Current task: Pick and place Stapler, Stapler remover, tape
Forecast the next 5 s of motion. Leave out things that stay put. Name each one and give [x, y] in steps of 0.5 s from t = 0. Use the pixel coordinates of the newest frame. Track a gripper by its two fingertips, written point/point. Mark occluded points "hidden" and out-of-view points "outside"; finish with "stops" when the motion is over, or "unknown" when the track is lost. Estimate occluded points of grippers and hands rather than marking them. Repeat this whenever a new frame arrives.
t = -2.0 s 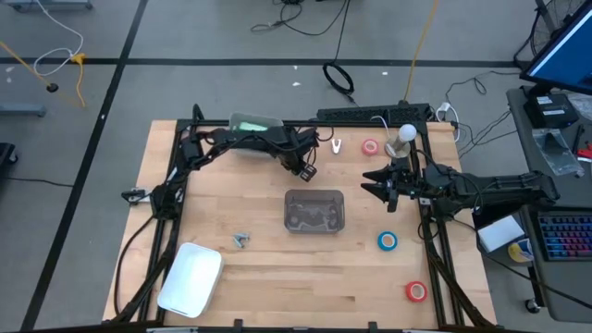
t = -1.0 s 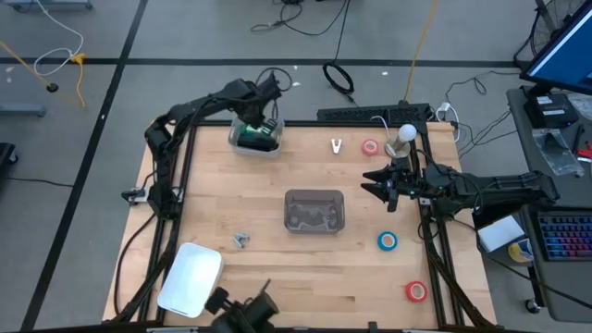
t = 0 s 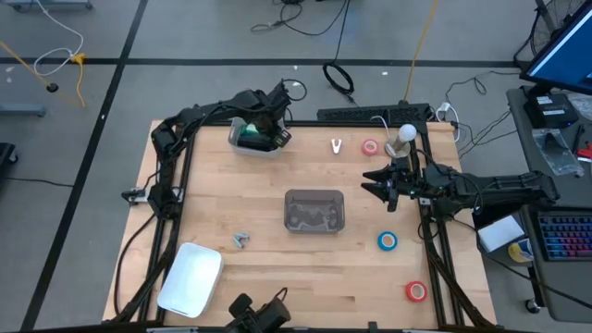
grey plastic container: [256, 136] [256, 136] [256, 136] [256, 136] [256, 136] [255, 136] [251, 141] [248, 147] [252, 154] stops
mint green stapler: [256, 130] [256, 130] [256, 130] [256, 130] [256, 130] [256, 130] [252, 135] [249, 141] [254, 148] stops
black stapler: [256, 142] [256, 142] [256, 142] [256, 142] [256, 142] [255, 142] [250, 148] [247, 153] [253, 160] stops
robot's left gripper: [272, 134]/[273, 135] [270, 132]/[276, 136] [250, 120]/[258, 125] [226, 117]/[232, 120] [228, 121]/[234, 124] [225, 137]/[231, 140] [227, 145]/[228, 145] [217, 154]/[218, 155] [223, 161]/[225, 162] [212, 160]/[225, 164] [221, 135]/[234, 139]

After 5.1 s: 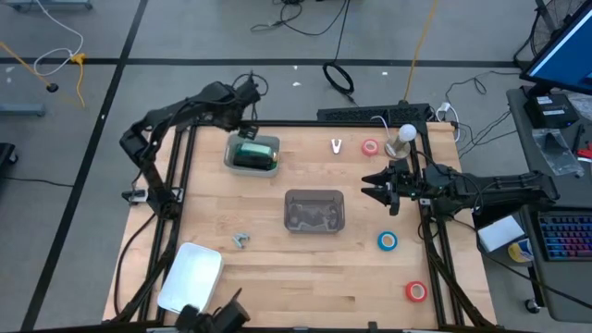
mint green stapler: [254, 150] [254, 150] [253, 149] [250, 152] [243, 152] stops
robot's left gripper: [226, 130]/[239, 135] [225, 130]/[235, 137] [231, 137]/[232, 138] [221, 149]/[222, 149] [214, 151]/[216, 152] [209, 153]/[217, 155] [211, 146]/[222, 147] [284, 101]/[291, 106] [307, 120]/[313, 128] [312, 122]/[317, 132] [302, 123]/[307, 131]
robot's right gripper: [362, 188]/[362, 179] [362, 188]/[362, 179] [362, 188]/[362, 179] [362, 188]/[362, 179] [362, 188]/[362, 179] [362, 189]/[362, 179] [362, 189]/[362, 179] [362, 188]/[362, 179] [362, 187]/[362, 178] [365, 176]/[365, 166] [365, 181]/[369, 173]

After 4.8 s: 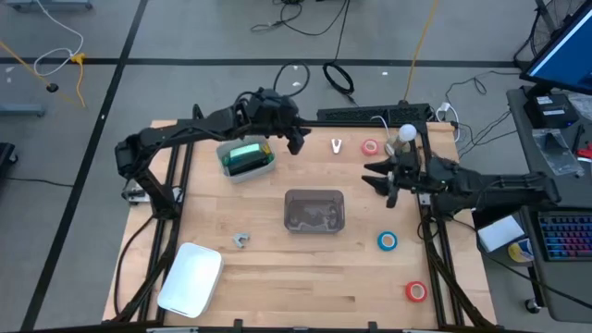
dark blue tape roll: hidden hidden hidden hidden hidden hidden hidden [345, 150] [335, 154] stops
robot's left gripper: [307, 122]/[312, 130] [297, 121]/[302, 129] [295, 121]/[299, 128] [296, 119]/[300, 127] [296, 119]/[301, 126] [296, 120]/[301, 127] [304, 131]/[308, 140] [326, 153]/[327, 163] [328, 152]/[329, 161] [334, 155]/[335, 162] [335, 152]/[336, 156]
robot's right gripper: [362, 175]/[364, 166] [375, 198]/[378, 191] [381, 189]/[387, 184] [376, 194]/[385, 185] [378, 196]/[387, 188] [381, 196]/[383, 195] [362, 184]/[363, 183] [343, 156]/[343, 155] [335, 161]/[335, 159] [329, 162]/[329, 160] [329, 162]/[329, 161]

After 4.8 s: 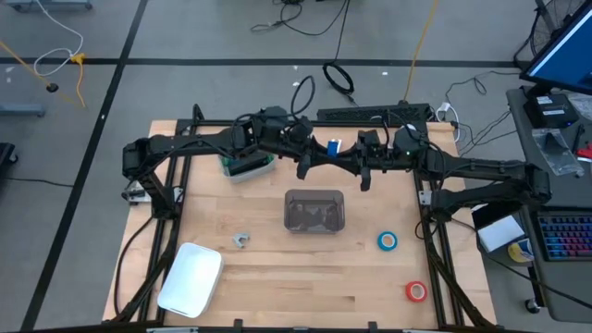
dark blue tape roll: [332, 151] [333, 153] [323, 154] [287, 172] [229, 230] hidden hidden hidden hidden [212, 270] [212, 270]
robot's left gripper: [335, 153]/[335, 156] [335, 152]/[335, 155] [332, 158]/[332, 159] [292, 169]/[293, 170] [228, 232]/[229, 233] [205, 277]/[207, 278] [205, 281]/[207, 281] [213, 270]/[215, 271] [210, 270]/[218, 273] [226, 233]/[231, 234] [228, 184]/[232, 186]
robot's right gripper: [329, 162]/[329, 161] [329, 165]/[329, 162] [334, 182]/[332, 176] [354, 196]/[349, 189] [354, 194]/[350, 187] [354, 194]/[350, 187] [354, 194]/[350, 187] [354, 194]/[350, 187] [354, 194]/[350, 187] [349, 176]/[352, 170] [352, 155]/[357, 150]

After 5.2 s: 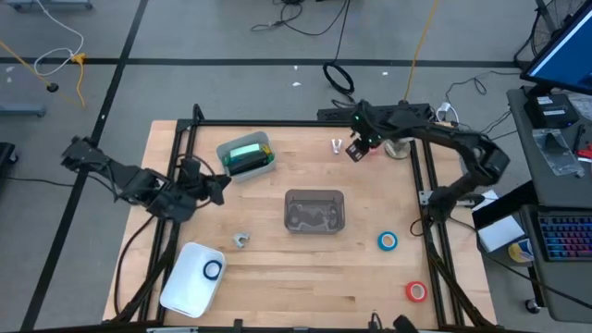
pink tape roll: [370, 147] [370, 147] [370, 147] [370, 147] [370, 147] [368, 146] [354, 139] [334, 135] [326, 162] [312, 170] [302, 168]
robot's left gripper: [228, 175]/[232, 177] [225, 159]/[231, 161] [224, 154]/[230, 156] [225, 156]/[231, 157] [225, 156]/[231, 157] [225, 156]/[231, 158] [239, 157]/[244, 159] [274, 162]/[278, 167] [293, 154]/[297, 160] [299, 159]/[301, 166] [299, 162]/[302, 168]
robot's right gripper: [357, 147]/[363, 143] [367, 148]/[373, 144] [364, 150]/[370, 147] [363, 150]/[369, 146] [361, 148]/[367, 144] [364, 157]/[369, 154] [348, 148]/[349, 148] [331, 140]/[330, 139] [329, 173]/[328, 172] [312, 176]/[311, 175] [302, 173]/[301, 172]

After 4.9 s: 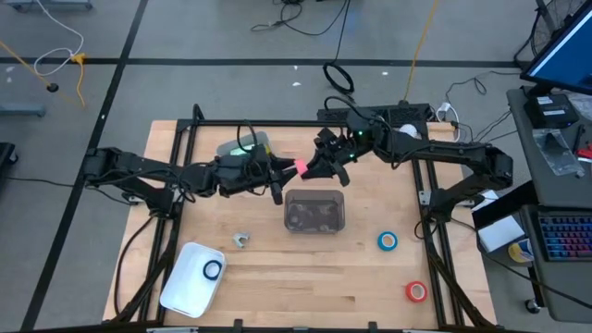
pink tape roll: [302, 168] [302, 166] [302, 170] [271, 193] [223, 242] [205, 257] [196, 263] hidden hidden hidden [193, 261]
robot's left gripper: [299, 161]/[302, 168] [301, 158]/[303, 163] [301, 165]/[301, 166] [272, 181]/[273, 182] [214, 242]/[216, 243] [189, 260]/[191, 261] [185, 258]/[186, 259] [184, 259]/[187, 261] stops
robot's right gripper: [302, 174]/[301, 173] [301, 173]/[301, 172] [306, 178]/[303, 173] [319, 182]/[316, 176] [320, 175]/[317, 169] stops

